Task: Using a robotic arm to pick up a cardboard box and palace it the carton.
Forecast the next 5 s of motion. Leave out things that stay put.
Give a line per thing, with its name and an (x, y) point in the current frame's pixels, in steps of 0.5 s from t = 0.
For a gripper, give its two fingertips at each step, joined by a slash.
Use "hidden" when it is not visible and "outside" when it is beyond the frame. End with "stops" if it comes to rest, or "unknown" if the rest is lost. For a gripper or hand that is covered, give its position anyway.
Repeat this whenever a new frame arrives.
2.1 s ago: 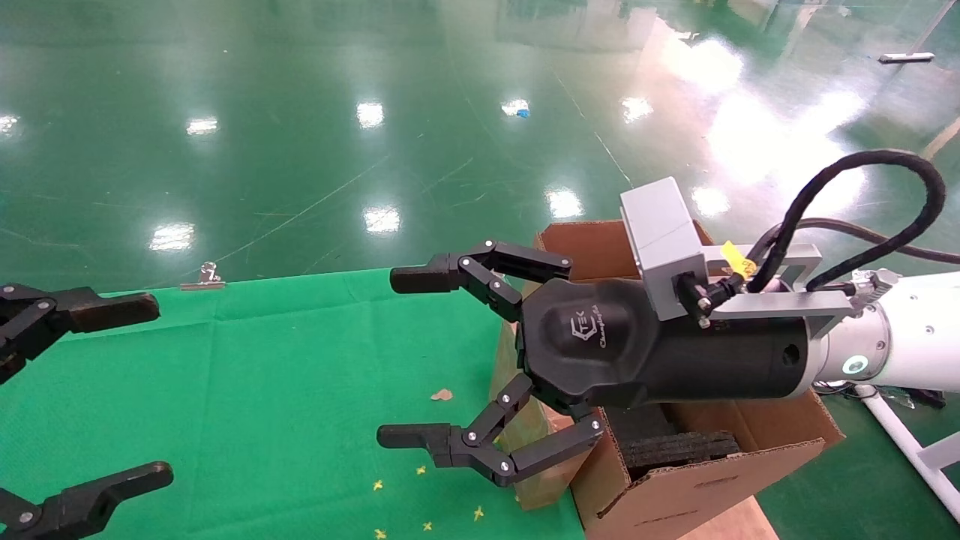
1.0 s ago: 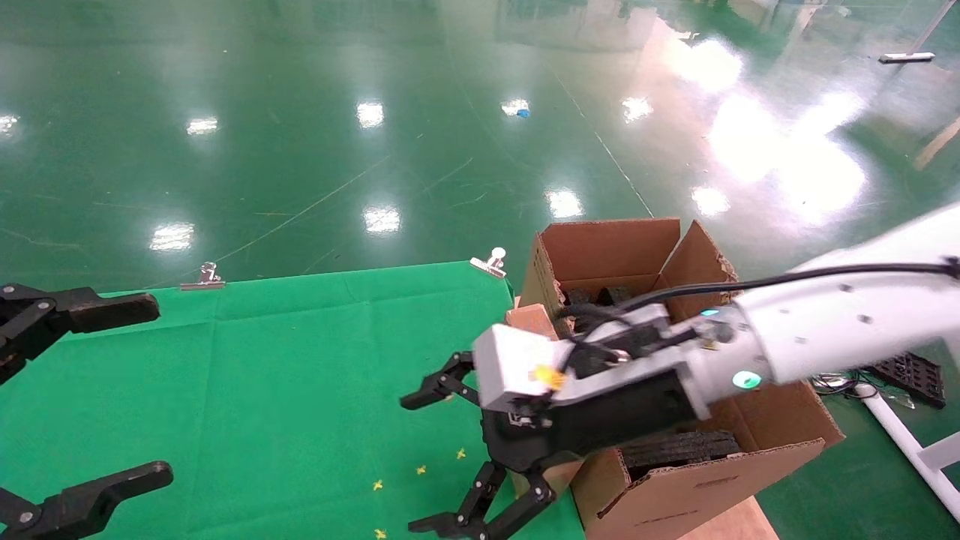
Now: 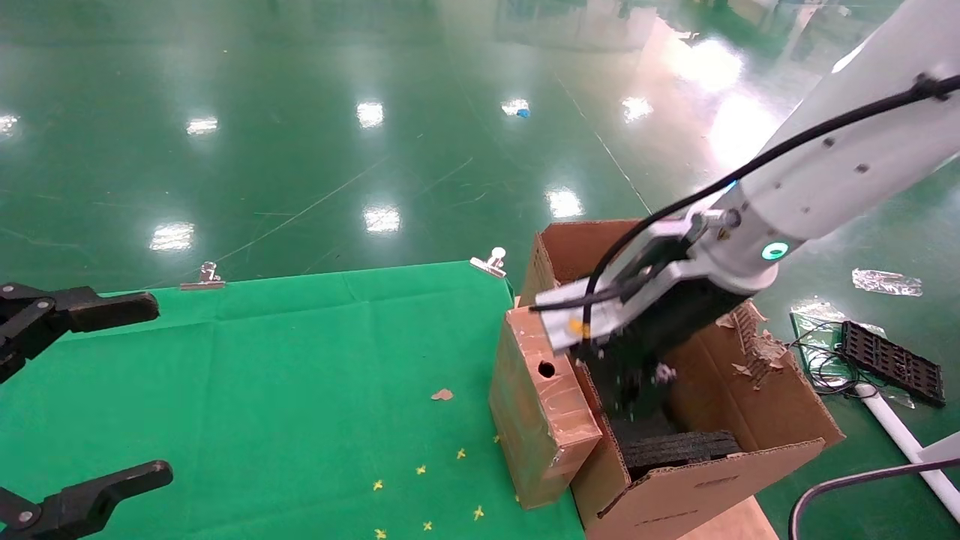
small brown cardboard box: (543, 405) (543, 405) (543, 405) (543, 405) (544, 405) (548, 405) (603, 343) (669, 266) (724, 221) (731, 306) (719, 348)
robot's left gripper: outside/(34, 379) outside/(34, 379) outside/(34, 379) outside/(34, 379) outside/(34, 379) outside/(40, 382) (67, 508)/(61, 398) (82, 467)/(79, 425) (84, 450)/(83, 440) (84, 456)/(82, 434) (76, 489)/(71, 409)
robot's right gripper: (579, 412)/(553, 344) (584, 460)/(554, 388) (571, 421)/(581, 358) (530, 413)/(571, 379) (532, 419)/(572, 385) (536, 429)/(569, 398) (537, 382)/(554, 367) (598, 185)/(608, 180) (712, 237)/(723, 234) (735, 315)/(746, 314) (728, 349)/(738, 347)

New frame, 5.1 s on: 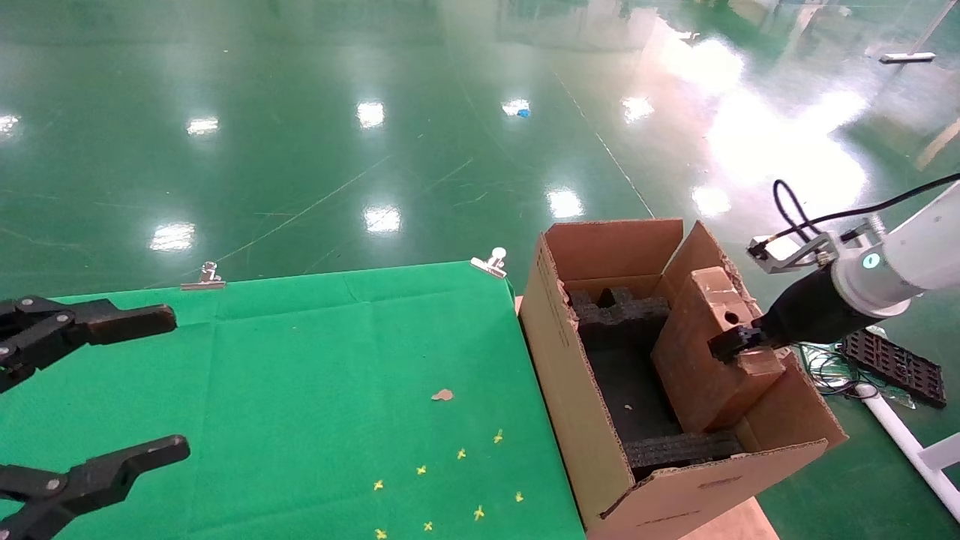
small brown cardboard box: (715, 354) (705, 368) (694, 382) (695, 382) (690, 385) (676, 390) stops
robot's left gripper: (73, 498)/(67, 404) (49, 537)/(43, 385) outside/(35, 380) stops
robot's right gripper: (725, 353)/(735, 351) (710, 376)/(720, 374) (697, 397)/(706, 395) (698, 399)/(709, 396) (696, 396)/(718, 390) (684, 375)/(722, 366) (677, 264)/(722, 253) (648, 216)/(691, 202) (537, 253)/(570, 232) (458, 288)/(484, 250) (411, 344)/(429, 272)

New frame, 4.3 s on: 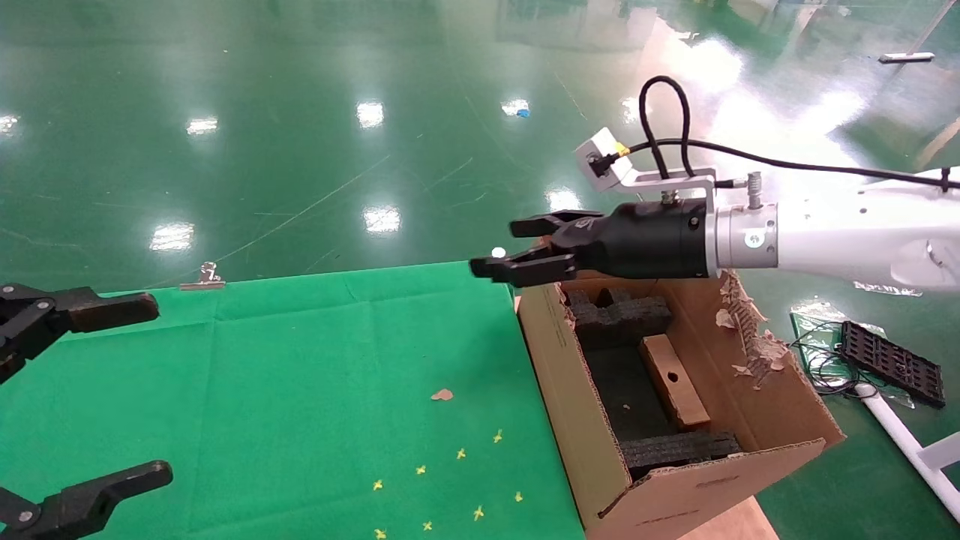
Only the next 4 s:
robot's right gripper: (486, 274)/(515, 244) (426, 316)/(448, 260) (401, 408)/(409, 300) (400, 452)/(403, 323) (400, 440)/(404, 317) stops

